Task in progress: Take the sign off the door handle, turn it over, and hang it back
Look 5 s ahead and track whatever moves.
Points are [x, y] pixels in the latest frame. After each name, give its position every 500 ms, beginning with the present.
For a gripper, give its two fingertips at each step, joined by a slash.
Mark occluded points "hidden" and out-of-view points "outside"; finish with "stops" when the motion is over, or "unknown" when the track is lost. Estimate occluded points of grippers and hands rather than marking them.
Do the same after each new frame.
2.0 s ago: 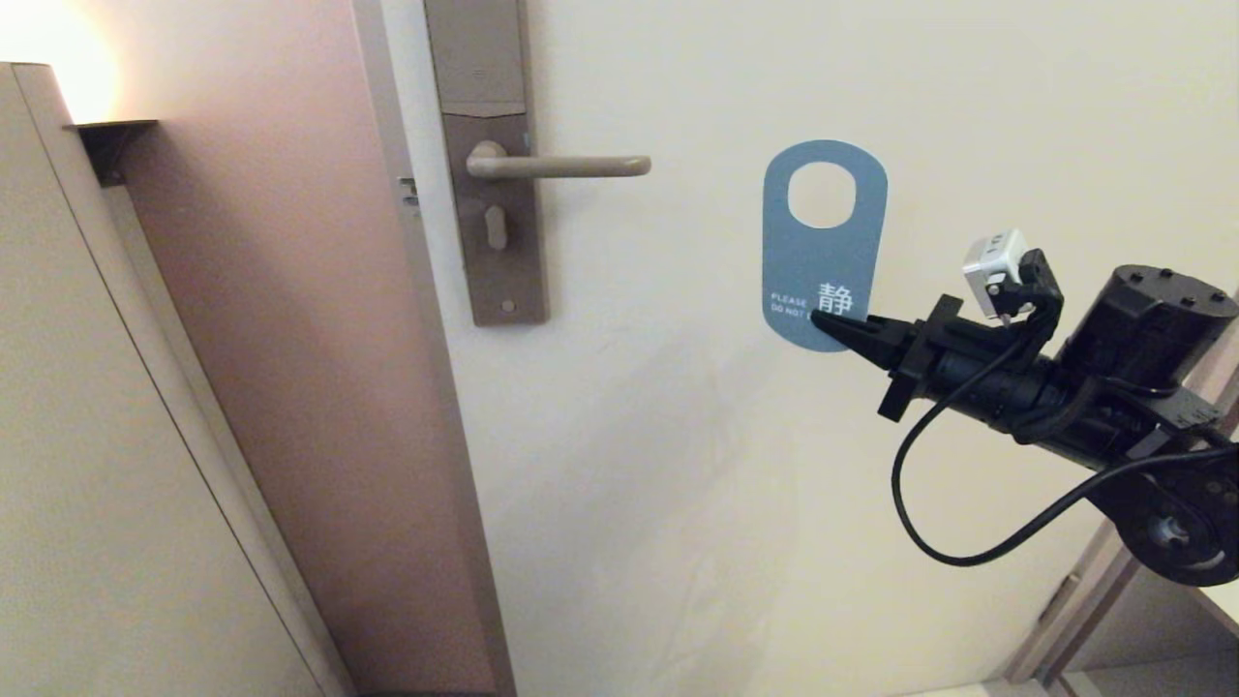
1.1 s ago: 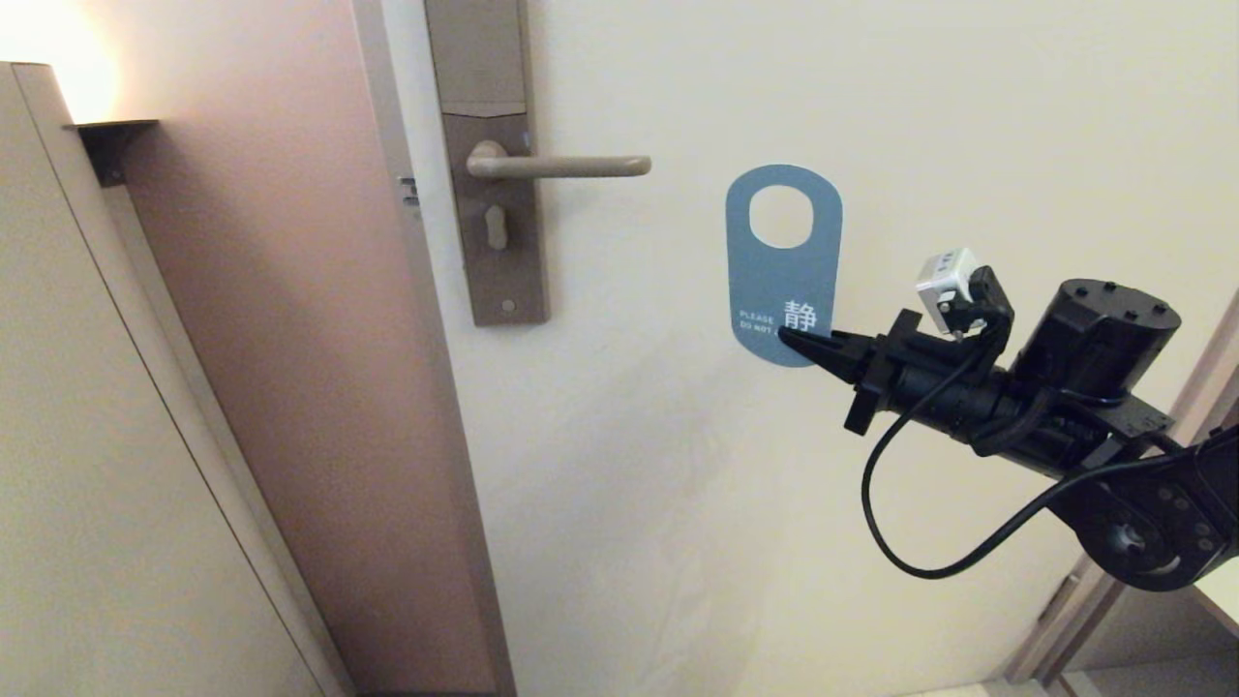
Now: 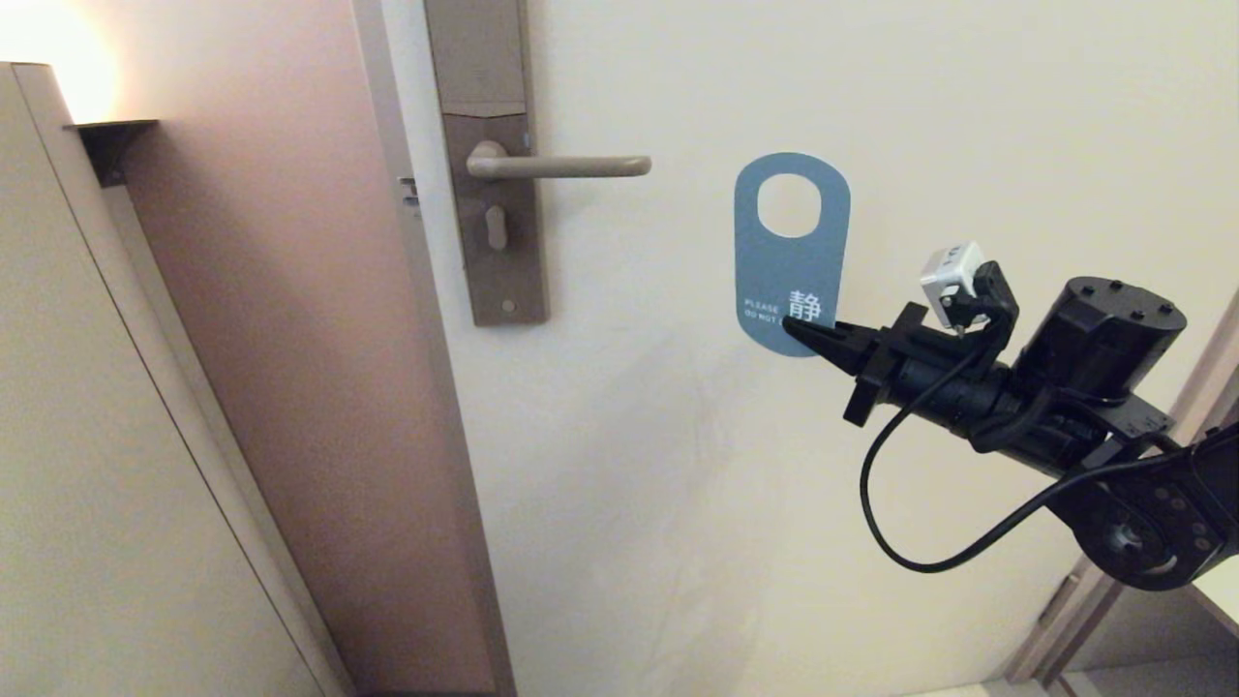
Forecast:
blue and white door hanger sign: [792, 254] [775, 236] [730, 230] [715, 219] [699, 209] [682, 201] [655, 204] [647, 212] [649, 214] [641, 208] [626, 200]
robot's right gripper: [788, 318]/[789, 317] [773, 301]/[774, 300] [731, 294]/[732, 293] [714, 283]/[715, 281] [708, 261]/[709, 260] [684, 261]/[685, 260] [661, 270]/[662, 268] [648, 278]/[649, 277] [663, 274]/[665, 273] [647, 265]/[648, 264] [644, 249]/[645, 248]

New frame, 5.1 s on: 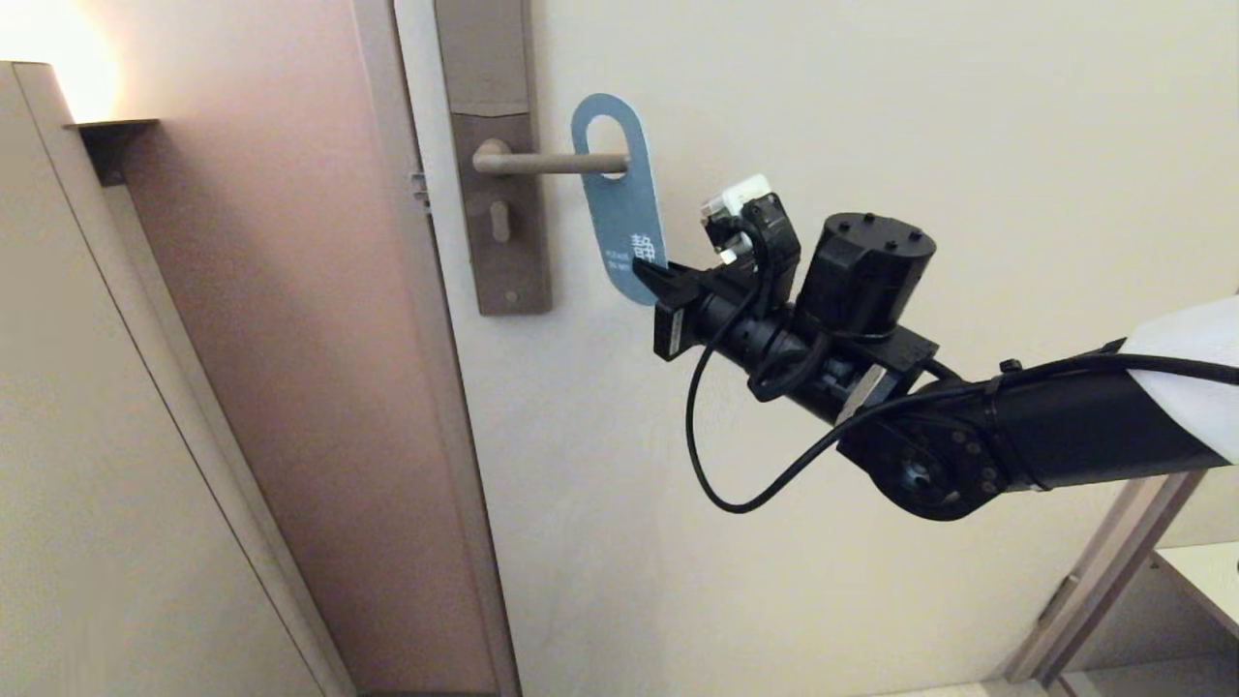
blue and white door hanger sign: [621, 197] [592, 221] [577, 232] [577, 235] [578, 237] [579, 238] [583, 237] [592, 238] stops
robot's right gripper: [637, 256]/[639, 255] [604, 285]/[606, 285] [589, 289]/[598, 285] [560, 300]/[617, 274] [542, 278]/[621, 243] [543, 248]/[635, 211] [578, 181]/[641, 160] [637, 130]/[639, 130] [644, 122]/[646, 121] [650, 108]/[652, 108] [689, 149]/[691, 148]

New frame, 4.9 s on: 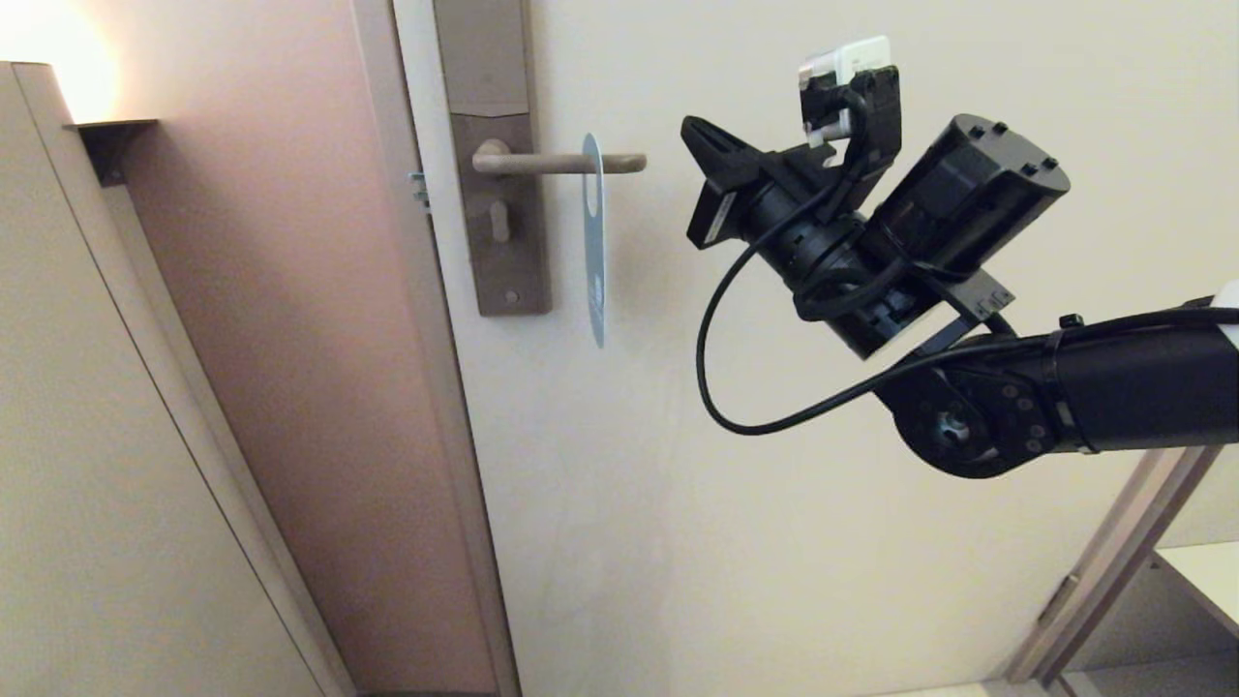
blue and white door hanger sign: [594, 238] [594, 238] [594, 238] [594, 238] [583, 240] [547, 237] [526, 235] [513, 236] stops
robot's right gripper: [683, 119]/[685, 119] [687, 240]/[688, 239] [648, 283]/[650, 283] [632, 265]/[634, 264] [585, 259]/[586, 259] [557, 278]/[558, 277] [531, 261]/[533, 261] [521, 257]/[523, 257] [527, 282]/[529, 282] [563, 288]/[565, 287] [547, 270]/[549, 270]

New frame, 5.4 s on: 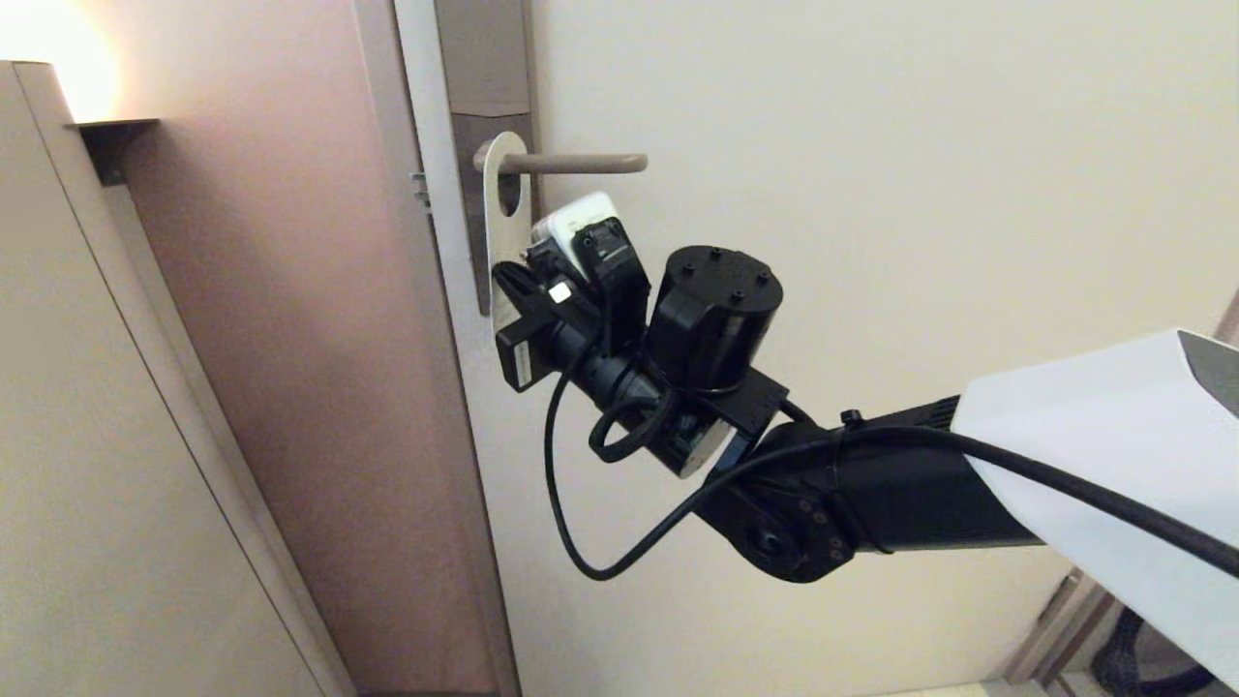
robot's right gripper: [499, 263]/[502, 262] [478, 275]/[480, 274] [479, 270]/[481, 269] [473, 236]/[475, 235] [471, 246]/[473, 245] [492, 261]/[494, 261] [528, 247]/[530, 247] [587, 273]/[588, 273] [688, 286]/[690, 286] [912, 266]/[914, 266] [1104, 338]/[1107, 338]

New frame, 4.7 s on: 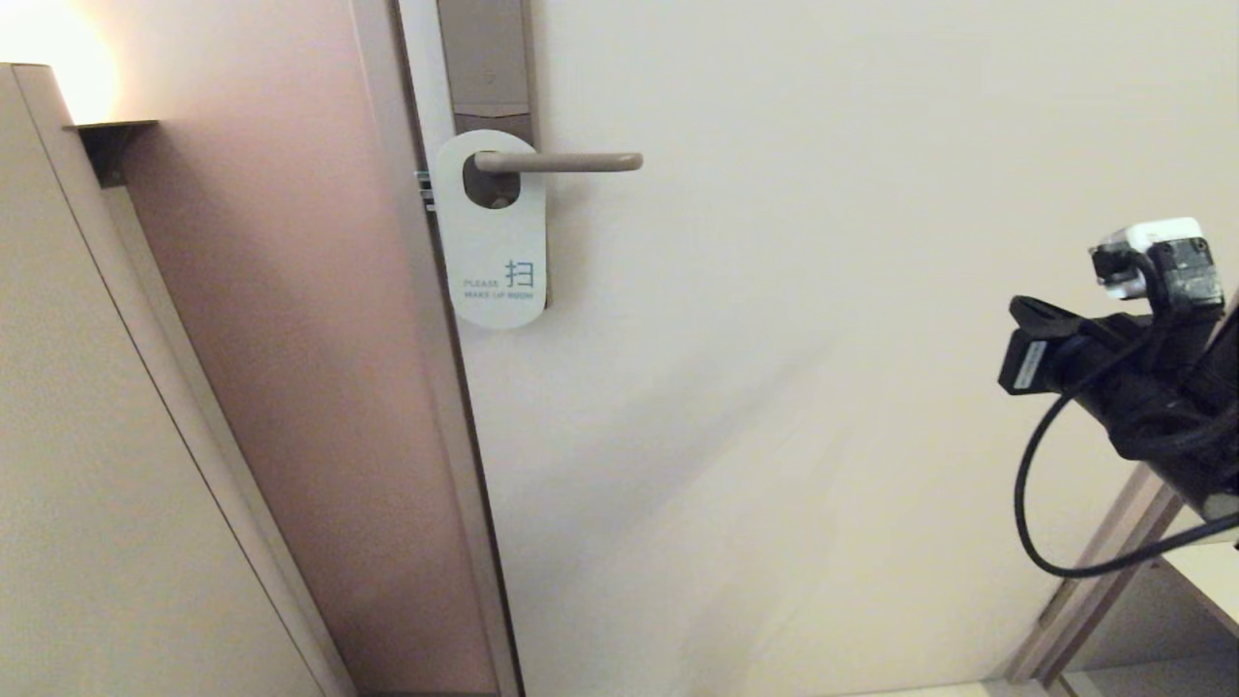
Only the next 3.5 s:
robot's right gripper: [1011, 296]/[1013, 296] [1185, 374]/[1188, 374] outside outside outside outside outside outside

